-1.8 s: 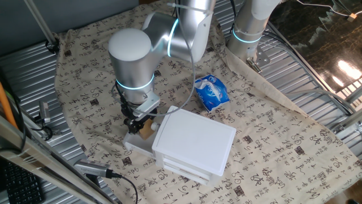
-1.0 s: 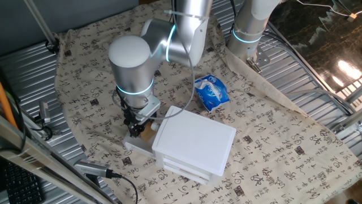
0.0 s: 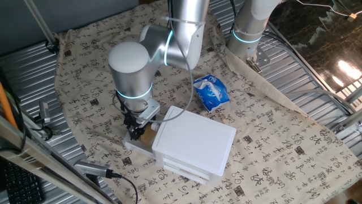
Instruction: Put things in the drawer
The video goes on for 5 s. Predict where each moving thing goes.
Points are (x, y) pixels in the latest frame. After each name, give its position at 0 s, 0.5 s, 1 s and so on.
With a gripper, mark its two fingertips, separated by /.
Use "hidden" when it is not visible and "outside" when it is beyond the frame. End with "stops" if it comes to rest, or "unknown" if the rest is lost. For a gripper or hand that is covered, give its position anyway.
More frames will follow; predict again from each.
gripper: (150, 127)/(140, 138) (150, 128)/(141, 138) (150, 128)/(141, 139) (150, 128)/(141, 139) (150, 128)/(141, 139) (150, 128)/(141, 139) (151, 127)/(141, 138) (151, 126)/(141, 137) (150, 123)/(140, 134) (147, 116)/(137, 127) (141, 116)/(131, 127)

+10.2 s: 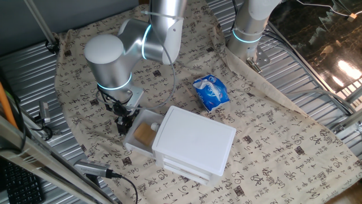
tan rectangular block: (146, 134) (147, 135) (149, 136) (151, 137) (152, 137) (153, 137) (154, 138) (155, 138) (156, 139) stops
translucent drawer with black knob: (157, 137) (159, 138) (161, 139) (162, 139) (163, 140) (165, 141) (166, 141) (167, 141) (168, 142) stops
gripper: (137, 117)/(128, 133) (139, 117)/(130, 134) (141, 118)/(132, 134) (143, 118)/(134, 134) (144, 119)/(134, 135) (146, 120)/(136, 136) (146, 121)/(136, 137) (146, 121)/(136, 137) (146, 125)/(137, 139) (146, 127)/(138, 140) (148, 125)/(138, 142)

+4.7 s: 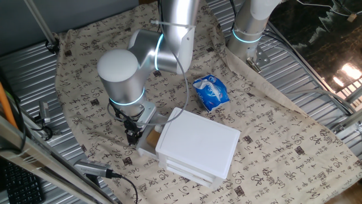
gripper: (147, 126)/(137, 142) (149, 125)/(139, 142) (151, 124)/(142, 141) (154, 125)/(144, 142) (154, 126)/(144, 143) (152, 124)/(142, 140) (144, 122)/(134, 137) (136, 121)/(127, 132) (133, 120)/(128, 123) (130, 119)/(130, 119) (129, 119)/(129, 119)

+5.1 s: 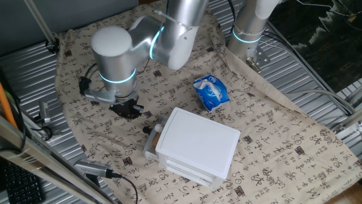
gripper: (129, 119)/(129, 119) (131, 123)/(131, 123) (133, 124)/(133, 124) (136, 125)/(136, 125) (138, 127)/(138, 127) (140, 126)/(140, 126) (141, 126)/(141, 126) (142, 128)/(142, 128) (143, 129)/(143, 129) (146, 129)/(146, 129) (148, 129)/(148, 129)

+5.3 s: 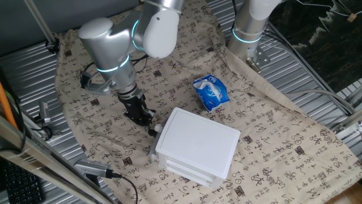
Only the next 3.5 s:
translucent drawer with black knob: (183, 148) (185, 149) (188, 150) (189, 150) stops
gripper: (149, 130)/(149, 130) (152, 131)/(152, 131) (152, 132)/(152, 132) (154, 134)/(154, 134) (155, 136)/(155, 136) (154, 134)/(154, 134) (144, 127)/(144, 127) (132, 121)/(132, 121)

